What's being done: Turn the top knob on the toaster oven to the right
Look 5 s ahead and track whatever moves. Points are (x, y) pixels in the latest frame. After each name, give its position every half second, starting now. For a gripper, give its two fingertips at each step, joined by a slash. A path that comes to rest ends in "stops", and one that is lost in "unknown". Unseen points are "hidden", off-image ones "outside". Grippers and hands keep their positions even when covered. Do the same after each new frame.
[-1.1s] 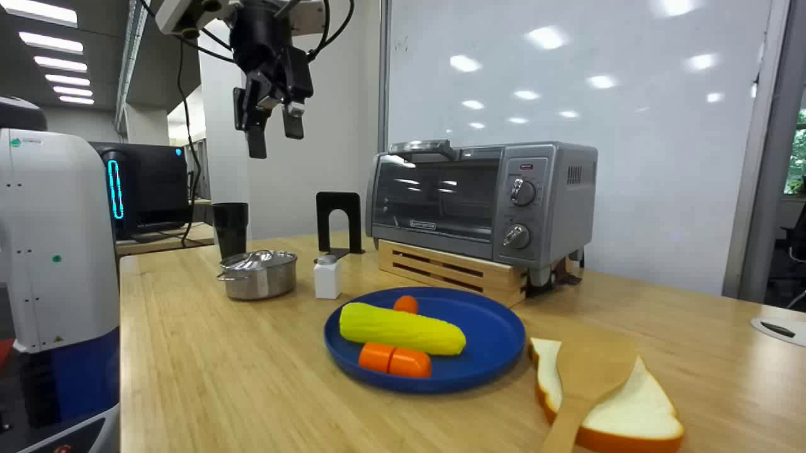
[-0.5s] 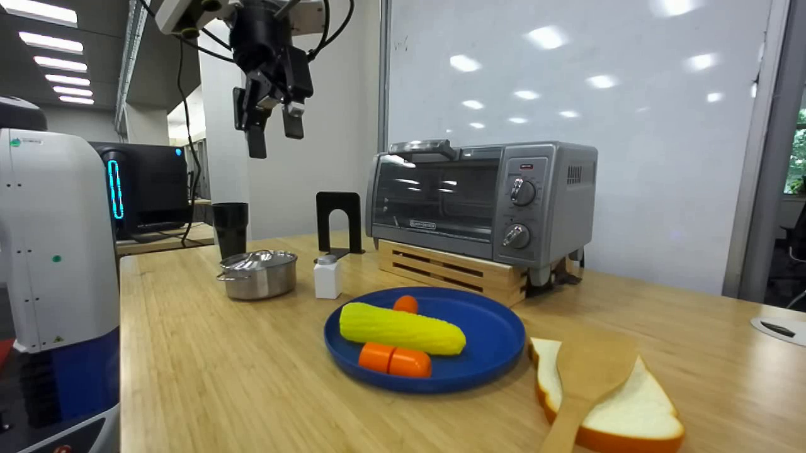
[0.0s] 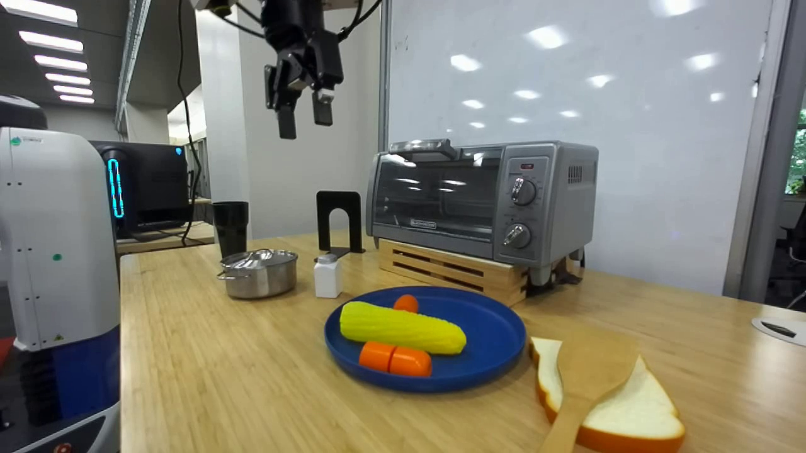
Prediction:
gripper: (323, 127)/(289, 140) (388, 112)/(343, 111) (446, 131)/(394, 122) (478, 147)/(424, 139) (482, 153)/(428, 144) (505, 180)/(447, 169) (532, 187)/(468, 179) (536, 195)/(475, 187) (537, 203)/(478, 194) (530, 205)/(488, 200) (520, 206)/(510, 205)

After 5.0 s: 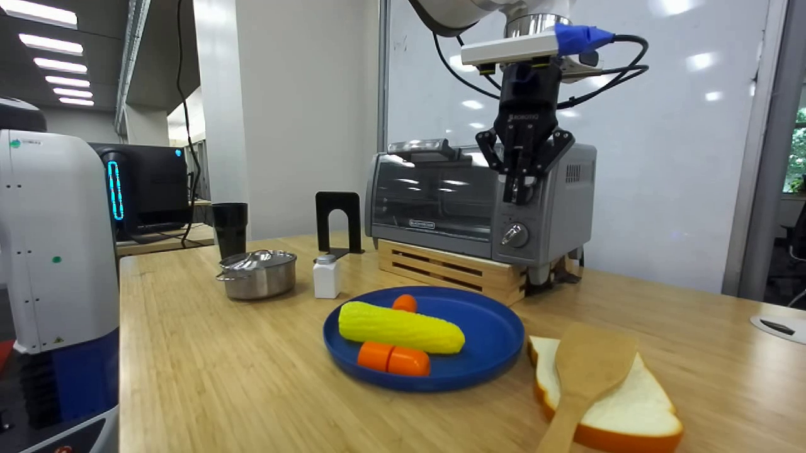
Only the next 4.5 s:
toaster oven temperature knob: (521, 191) (521, 191) (521, 191) (525, 191) (532, 192) (540, 193) stops
gripper: (520, 206)/(510, 205) (520, 206)/(511, 205) (517, 208)/(509, 205) (517, 209)/(509, 206) (528, 213)/(519, 208) (531, 215)/(523, 209) (532, 213)/(522, 204) (547, 188)/(503, 156) (491, 105)/(430, 90) (446, 64)/(387, 84)

